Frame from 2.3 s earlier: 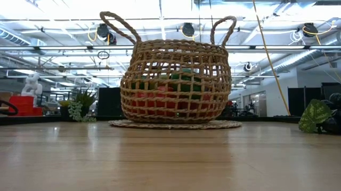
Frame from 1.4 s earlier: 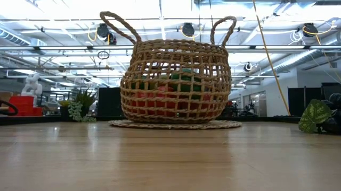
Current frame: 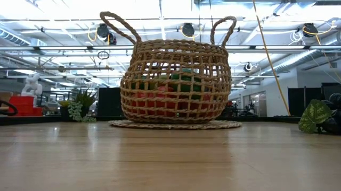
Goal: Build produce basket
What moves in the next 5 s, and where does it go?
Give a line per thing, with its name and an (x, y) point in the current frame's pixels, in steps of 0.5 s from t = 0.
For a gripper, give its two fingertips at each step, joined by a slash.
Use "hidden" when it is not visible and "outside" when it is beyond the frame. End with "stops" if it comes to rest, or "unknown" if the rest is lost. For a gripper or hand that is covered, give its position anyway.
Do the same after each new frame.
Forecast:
small green fruit: hidden (194, 7) (186, 37) (188, 57) (189, 73) (189, 77) stops
robot's left gripper: outside outside (185, 38)/(193, 34) (185, 56)/(195, 54) (176, 52)/(188, 49) outside (149, 1)/outside outside stops
robot's right gripper: outside outside outside outside outside outside outside/(285, 2) (276, 1)/(258, 49) (286, 52)/(272, 69) (309, 107)/(290, 105) (321, 114)/(308, 111)

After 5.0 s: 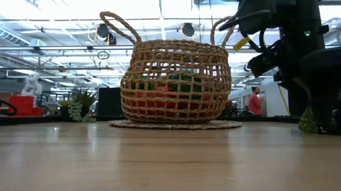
dark grape bunch with leaf: (328, 115) (328, 115) (329, 116) (324, 106) (319, 97) (283, 45) (249, 12) (234, 4) (232, 4) stops
robot's right gripper: (321, 114)/(308, 111) (311, 115)/(303, 112) (328, 128)/(320, 125) (324, 127)/(323, 127) (295, 87)/(294, 87) (259, 19)/(258, 21) outside outside outside outside outside

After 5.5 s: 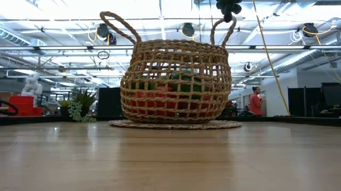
dark grape bunch with leaf: (229, 4) (229, 4) (232, 3) (236, 3) (235, 2) (222, 1) hidden hidden hidden hidden (159, 1)

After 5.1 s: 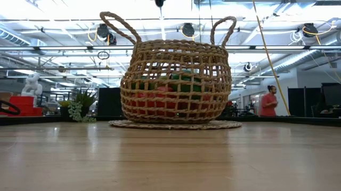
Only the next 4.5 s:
dark grape bunch with leaf: (159, 1) (136, 3) (129, 3) (129, 3) (151, 4) (175, 13) (189, 30) (198, 50) (182, 61) (181, 66)
robot's left gripper: outside outside outside outside outside outside (187, 17)/(187, 17) (193, 34)/(194, 34) (177, 50)/(177, 50) (182, 48)/(182, 48)

